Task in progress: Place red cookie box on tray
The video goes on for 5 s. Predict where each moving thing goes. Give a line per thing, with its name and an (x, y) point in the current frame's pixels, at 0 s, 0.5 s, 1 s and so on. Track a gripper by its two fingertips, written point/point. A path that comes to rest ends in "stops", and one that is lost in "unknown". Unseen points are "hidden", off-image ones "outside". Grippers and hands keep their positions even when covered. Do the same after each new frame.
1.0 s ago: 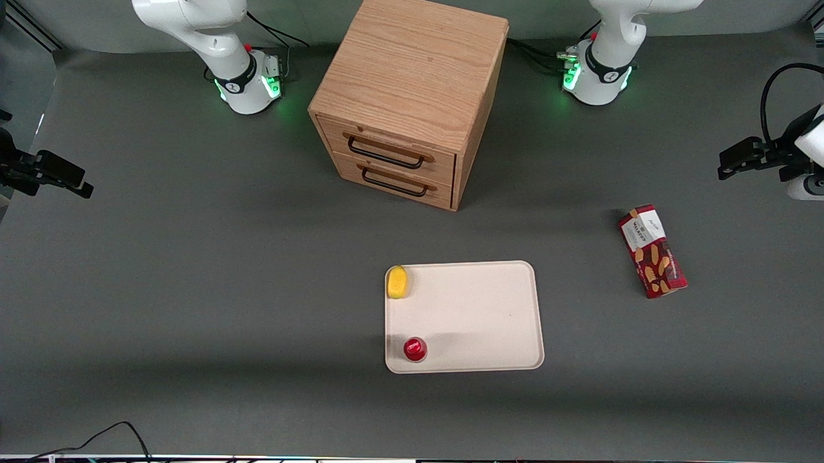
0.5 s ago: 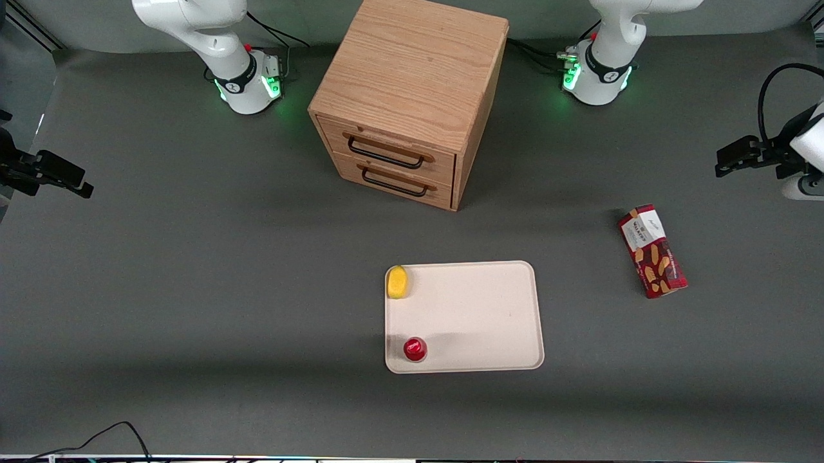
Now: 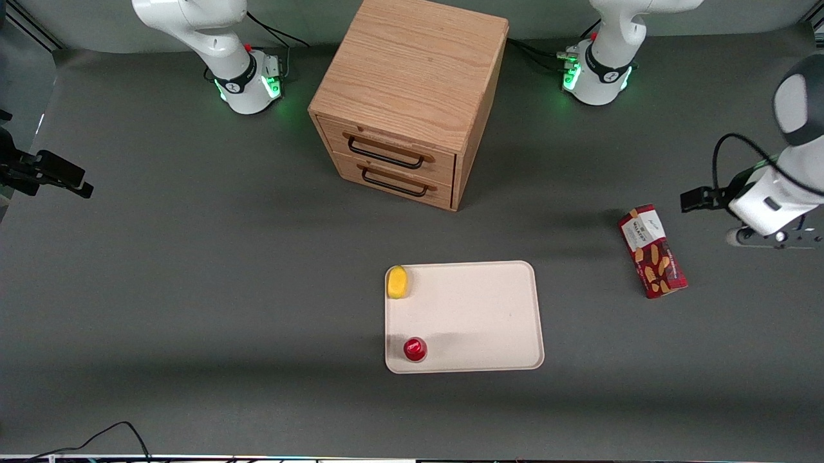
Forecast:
red cookie box: (653, 251) (653, 251) (653, 251) (653, 252) (645, 241) (603, 229) (534, 282) (510, 307) stops
gripper: (685, 208)/(733, 209) (658, 239)/(697, 237) (644, 259)/(680, 256) (651, 259)/(663, 258) (650, 250)/(652, 250) (612, 237)/(614, 236) (539, 289)/(541, 288) (513, 314)/(515, 314) (510, 317)/(511, 316) (505, 315)/(529, 307) (522, 275)/(563, 260)

